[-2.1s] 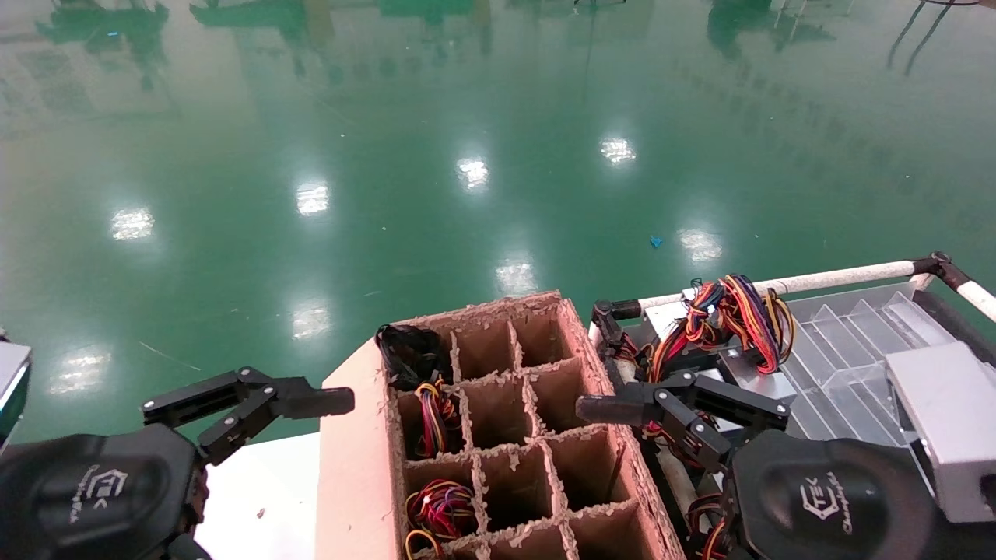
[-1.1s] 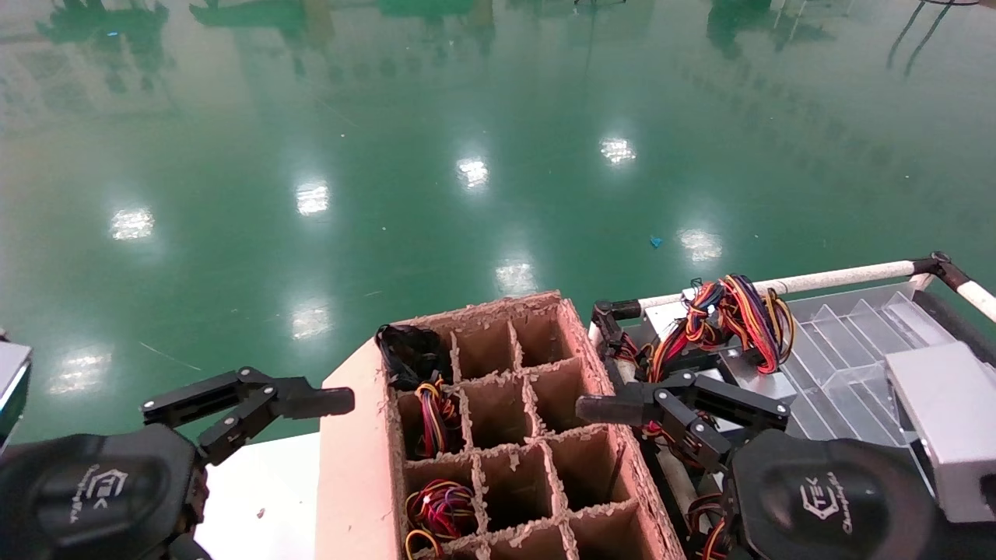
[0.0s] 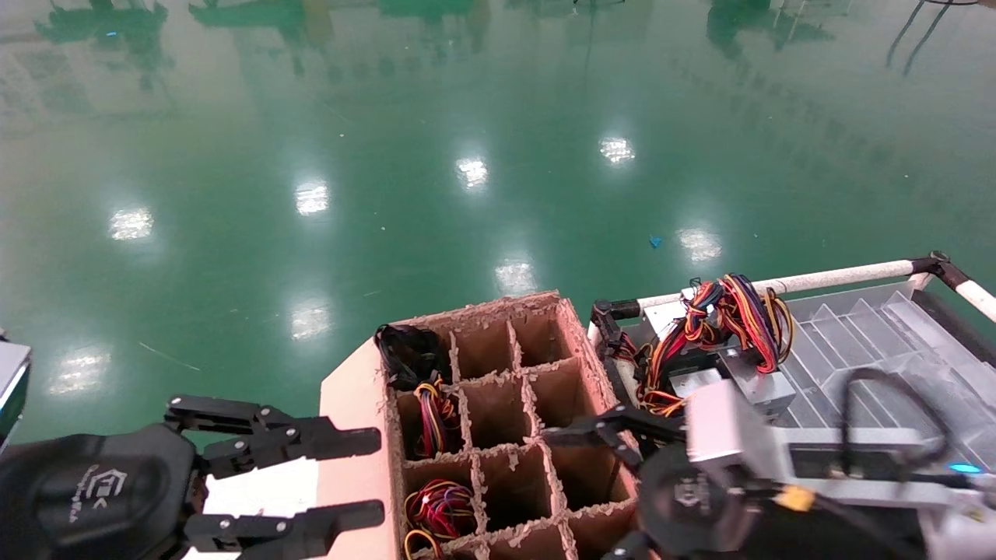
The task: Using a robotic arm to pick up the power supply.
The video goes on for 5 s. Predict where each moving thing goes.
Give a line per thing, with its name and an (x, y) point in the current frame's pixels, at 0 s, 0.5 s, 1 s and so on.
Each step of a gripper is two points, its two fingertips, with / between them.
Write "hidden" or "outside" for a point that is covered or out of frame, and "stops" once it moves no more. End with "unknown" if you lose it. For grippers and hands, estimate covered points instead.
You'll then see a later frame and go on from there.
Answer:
grey power supply with coloured cables: (428, 552) (428, 552) (428, 552) (430, 552) (434, 551) (446, 518) (472, 439) (575, 326) (729, 189) (806, 174) (831, 213)
robot's left gripper: (376, 514)/(375, 431) (382, 481)/(382, 458) (382, 474)/(382, 464) (381, 488)/(381, 451) (370, 531)/(370, 420) outside/(356, 401) outside/(352, 397) stops
robot's right gripper: outside/(546, 470) outside/(473, 526) outside/(455, 548) outside outside outside (492, 408)/(493, 403) (605, 146)/(607, 142) (756, 57)/(759, 53) (846, 72)/(849, 66) (854, 125)/(857, 121)

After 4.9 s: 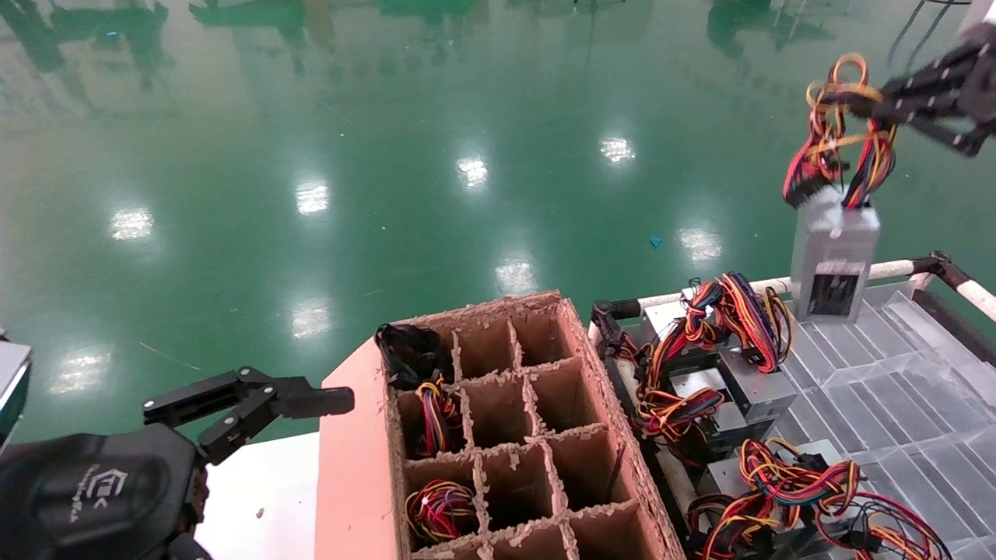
grey power supply with coloured cables: (836, 210) (812, 226) (783, 238) (763, 253) (757, 269) (759, 264) (759, 261) (758, 259) (757, 258) (762, 257) (769, 255)
robot's right gripper: (858, 115)/(861, 110) (838, 148)/(840, 144) (803, 175)/(805, 171) (774, 198)/(776, 194) (773, 218)/(776, 215) (776, 200)/(780, 199) (779, 187)/(783, 186) (776, 190)/(779, 190) (775, 193)/(778, 193) (785, 183)/(788, 183) (808, 183)/(811, 183)

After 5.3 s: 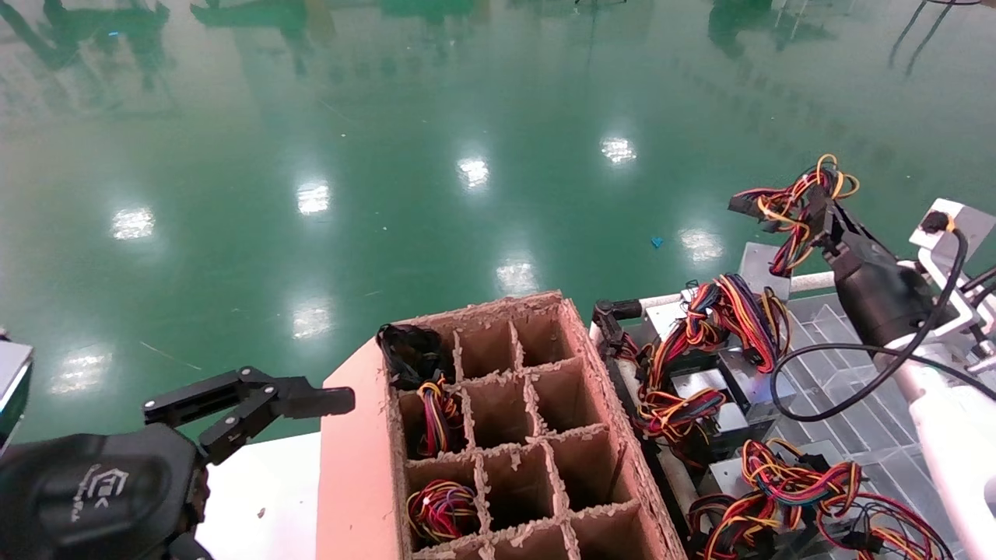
grey power supply with coloured cables: (773, 254) (772, 262) (775, 270) (783, 276) (791, 282) (798, 289) (806, 297) (808, 302) (785, 295) (765, 290) (752, 288)
robot's right gripper: (812, 195)/(815, 196) (809, 207)/(812, 208) (808, 212)/(811, 213) (826, 226)/(828, 228) (864, 250)/(866, 252) (903, 268)/(906, 270) (911, 270)/(913, 272) (856, 237)/(859, 238) (810, 235)/(813, 237) (804, 235)/(811, 239) (820, 211)/(843, 225)

